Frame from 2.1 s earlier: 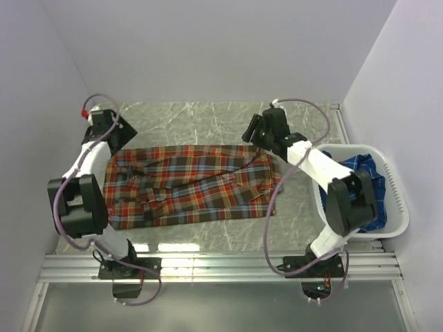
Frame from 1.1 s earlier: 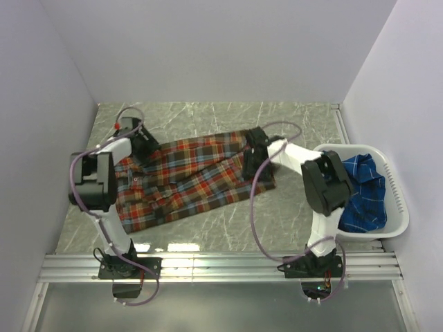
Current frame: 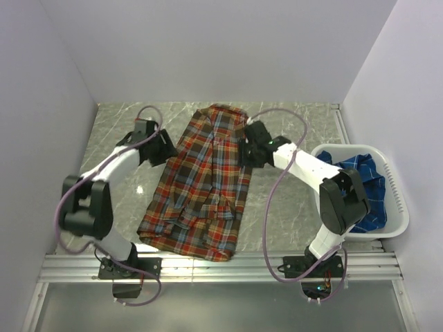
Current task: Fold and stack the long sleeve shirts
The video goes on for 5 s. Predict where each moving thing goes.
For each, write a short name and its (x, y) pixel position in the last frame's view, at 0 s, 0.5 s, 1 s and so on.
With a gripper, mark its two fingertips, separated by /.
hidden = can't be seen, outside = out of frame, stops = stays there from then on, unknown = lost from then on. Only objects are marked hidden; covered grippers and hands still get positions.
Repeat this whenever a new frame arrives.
red and brown plaid shirt: (203, 185) (203, 185) (209, 178) (215, 177) (214, 177) (214, 176) (213, 174) (213, 173) (213, 173) (214, 176) (214, 177)
robot's left gripper: (166, 161)/(178, 154) (179, 162)/(191, 156) (179, 165)/(187, 154) (175, 158)/(190, 144) (186, 193)/(205, 187) (189, 202)/(207, 195) (187, 195)/(205, 187) (174, 205)/(190, 197) (168, 218)/(183, 210) (177, 230)/(186, 225) (171, 233)/(188, 223)
robot's right gripper: (239, 166)/(249, 166) (235, 180)/(244, 181) (236, 158)/(245, 158) (242, 156)/(255, 155) (238, 213)/(250, 210) (236, 218)/(247, 215) (231, 211)/(243, 208) (245, 194)/(256, 194) (254, 207)/(263, 208) (256, 221)/(260, 222) (258, 219)/(266, 219)

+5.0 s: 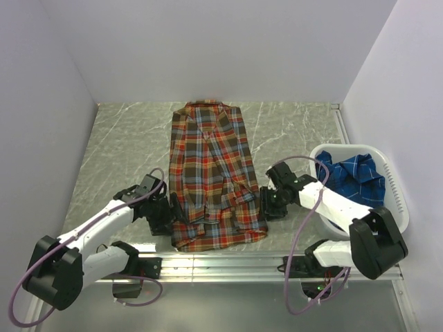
red and brown plaid shirt: (214, 177) (214, 177) (214, 177) (214, 177) (214, 177) (214, 177) (214, 177) (214, 177) (211, 163) (209, 146) (208, 142)
robot's left gripper: (171, 233)/(188, 223) (172, 217)/(189, 208) (180, 203)/(196, 193) (182, 201)/(197, 191) (178, 202)/(194, 193) (168, 229)/(185, 219) (171, 241)/(186, 233) (181, 239)/(181, 239) (181, 200)/(181, 200) (178, 151)/(178, 151) (176, 148)/(179, 145)
robot's right gripper: (258, 219)/(266, 219) (248, 192)/(256, 192) (244, 192)/(249, 192) (243, 195)/(243, 195) (235, 200)/(244, 199) (257, 213)/(271, 214) (257, 228)/(268, 229) (262, 228)/(262, 228) (251, 188)/(251, 188) (244, 151)/(244, 151) (239, 142)/(241, 143)

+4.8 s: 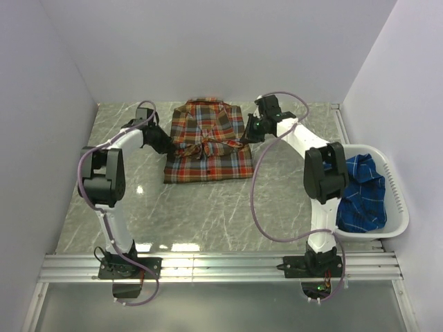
red and brown plaid shirt: (208, 142) (208, 142) (208, 142) (208, 142) (208, 142) (208, 142) (208, 142) (208, 142) (208, 142) (208, 144) (206, 155)
robot's left gripper: (177, 149)/(178, 149) (171, 141)/(179, 133) (146, 129)/(163, 117) (136, 156)/(155, 146) (135, 158)/(154, 148) (131, 163)/(150, 151) (129, 164)/(148, 152) (130, 164)/(149, 153) (147, 174)/(164, 162) (165, 178)/(176, 168) (167, 193)/(167, 193)
robot's right gripper: (241, 142)/(241, 142) (240, 134)/(248, 136) (232, 148)/(241, 148) (225, 154)/(232, 154) (220, 125)/(228, 125) (185, 156)/(192, 152) (189, 162)/(196, 159) (204, 130)/(213, 129) (228, 132)/(239, 134) (244, 167)/(253, 172) (245, 187)/(246, 187)

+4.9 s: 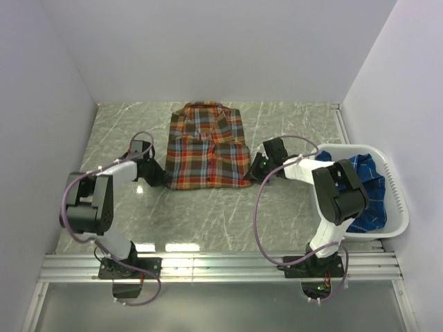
red and brown plaid shirt: (208, 147) (204, 166) (205, 169) (205, 172) (206, 173) (206, 173) (205, 172) (205, 173) (201, 171) (197, 169) (196, 169)
robot's left gripper: (169, 182)/(169, 182) (158, 211)/(165, 202) (168, 184)/(181, 174) (172, 204)/(184, 196) (173, 204)/(184, 196) (173, 204)/(184, 196) (172, 204)/(184, 195) (171, 184)/(184, 174) (172, 177)/(176, 173) (160, 174)/(173, 161) (179, 194)/(190, 187)
robot's right gripper: (244, 178)/(247, 180) (245, 205)/(247, 206) (232, 162)/(240, 160) (220, 167)/(226, 163) (216, 175)/(221, 172) (219, 170)/(219, 170) (221, 163)/(224, 161) (231, 150)/(237, 150) (237, 171)/(238, 171) (230, 156)/(235, 158) (207, 184)/(213, 183)

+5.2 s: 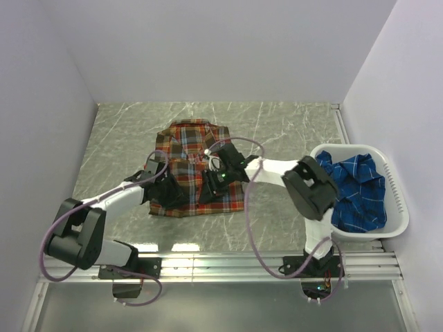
red and brown plaid shirt: (196, 169) (197, 153) (197, 153) (196, 154) (196, 154) (193, 158) (186, 168) (180, 176) (178, 179) (178, 176) (178, 170)
robot's left gripper: (179, 205)/(188, 199) (178, 184)/(187, 175) (163, 187)/(168, 180) (157, 197)/(159, 191) (147, 167)/(159, 152) (164, 149)/(171, 144) (158, 168)/(160, 164) (152, 204)/(164, 187) (143, 173)/(158, 160) (146, 168)/(159, 155) (147, 170)/(161, 158)
robot's right gripper: (199, 202)/(204, 202) (205, 180)/(209, 180) (211, 183)/(215, 184) (224, 185)/(228, 187) (234, 175)/(240, 177) (224, 184)/(231, 184) (224, 178)/(231, 179) (226, 150)/(233, 151) (189, 193)/(197, 187) (209, 198)/(216, 191) (225, 176)/(232, 170)

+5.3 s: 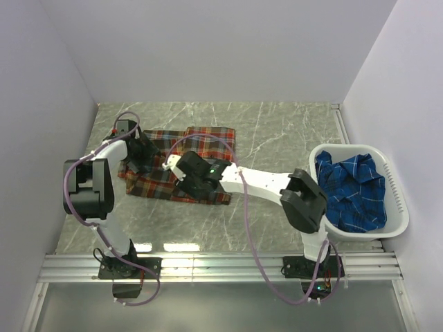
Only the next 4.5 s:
robot's left gripper: (147, 169)/(160, 157) (147, 171)/(160, 158) (146, 171)/(160, 158) (147, 170)/(160, 158) (147, 170)/(160, 158) (144, 156)/(159, 142) (187, 173)/(193, 169) (186, 189)/(188, 188) (175, 193)/(179, 190) (170, 186)/(174, 182)
robot's right gripper: (192, 194)/(198, 185) (184, 198)/(188, 188) (188, 196)/(190, 192) (189, 195)/(189, 195) (189, 199)/(189, 198) (188, 198)/(193, 189) (218, 192)/(224, 191) (216, 203)/(221, 204) (224, 205)/(228, 206) (229, 195)/(234, 196)

